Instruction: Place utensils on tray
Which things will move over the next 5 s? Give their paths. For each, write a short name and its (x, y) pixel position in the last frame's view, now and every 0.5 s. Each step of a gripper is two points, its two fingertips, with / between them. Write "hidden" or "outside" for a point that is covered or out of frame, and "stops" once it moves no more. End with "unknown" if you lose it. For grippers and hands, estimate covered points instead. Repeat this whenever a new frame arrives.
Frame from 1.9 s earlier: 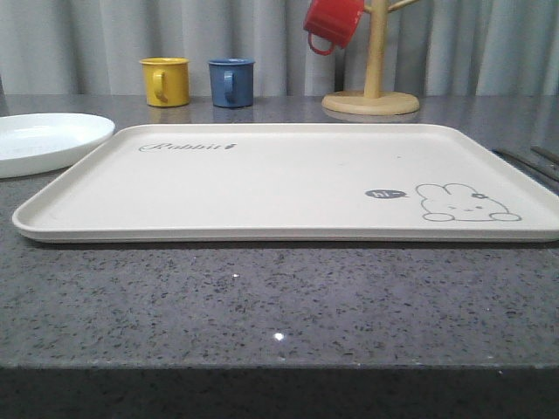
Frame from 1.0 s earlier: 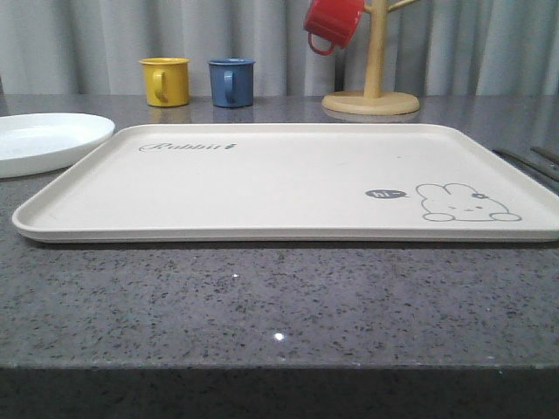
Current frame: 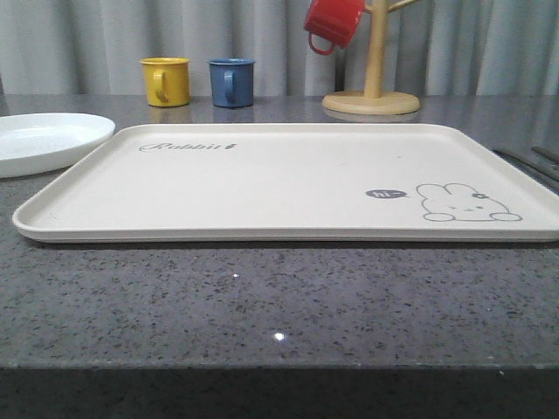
white plate: (24, 145) (24, 145) (24, 145) (24, 145) (24, 145) (24, 145) (24, 145) (29, 110) (107, 81) (174, 114) (189, 153)
robot's left gripper: outside outside outside outside outside outside outside outside (34, 42)/(35, 41) (112, 75)/(113, 75) (117, 118)/(118, 118)

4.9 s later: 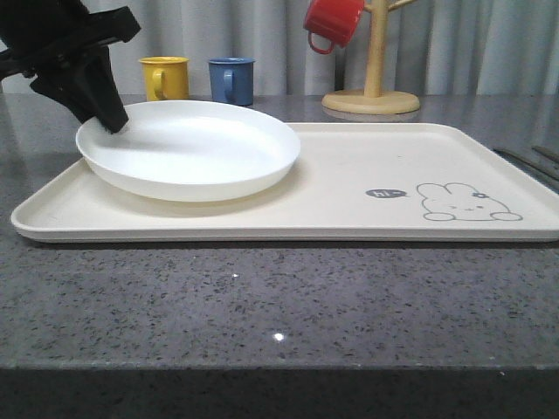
white plate: (188, 151) (197, 161) (198, 173) stops
robot's left gripper: (120, 118)/(121, 117) (127, 127)/(128, 127) (116, 143)/(138, 138) (81, 18)/(106, 16) outside outside stops
robot's right gripper: outside outside outside outside outside outside outside outside outside outside (549, 151)/outside

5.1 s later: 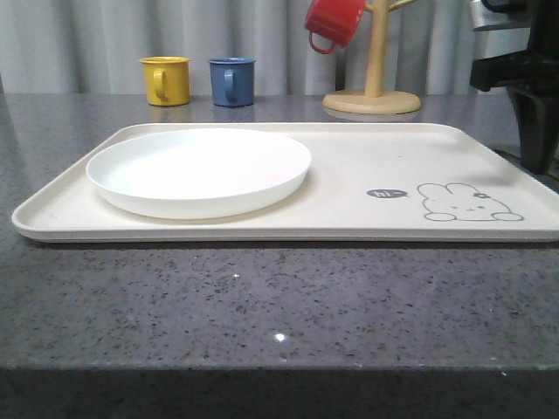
metal fork: (545, 174) (545, 174) (538, 152) (507, 101) (407, 154) (379, 177) (374, 185) stops
pair of metal chopsticks: (554, 159) hidden (554, 159) (554, 159) (554, 159) (554, 159) (554, 159) (554, 159) (554, 159) (554, 159) (548, 147)
robot's right gripper: (546, 159)/outside (553, 180)/outside outside (518, 81)/(527, 81) (388, 137)/(397, 138) (365, 171)/(373, 172) (350, 144)/(383, 150) (554, 37)/outside outside outside outside

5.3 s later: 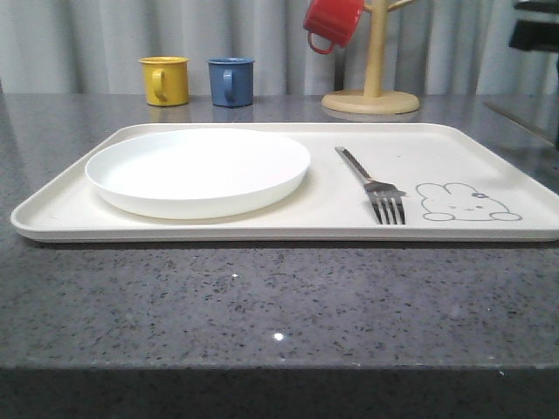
pair of metal chopsticks: (542, 134) (466, 155) (421, 174) (419, 185) stops
metal spoon: hidden hidden hidden hidden hidden hidden hidden hidden hidden (527, 119) (474, 156)
robot's right gripper: outside (444, 127)/(462, 131) (427, 176)/(445, 180) (419, 174)/(459, 183) (545, 53)/outside outside outside outside outside (537, 112)/(545, 114) (471, 143)/(479, 145)

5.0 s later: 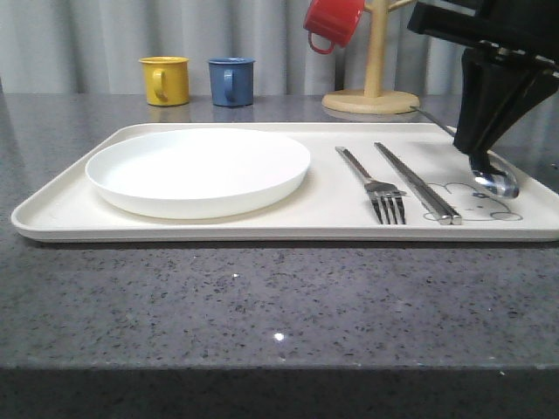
metal spoon: (473, 155) (481, 176) (482, 188) stops
robot's right gripper: (472, 139)/(479, 141) (480, 160)/(488, 162) (484, 164)/(504, 168) (481, 113)/(513, 119) outside outside outside outside stops

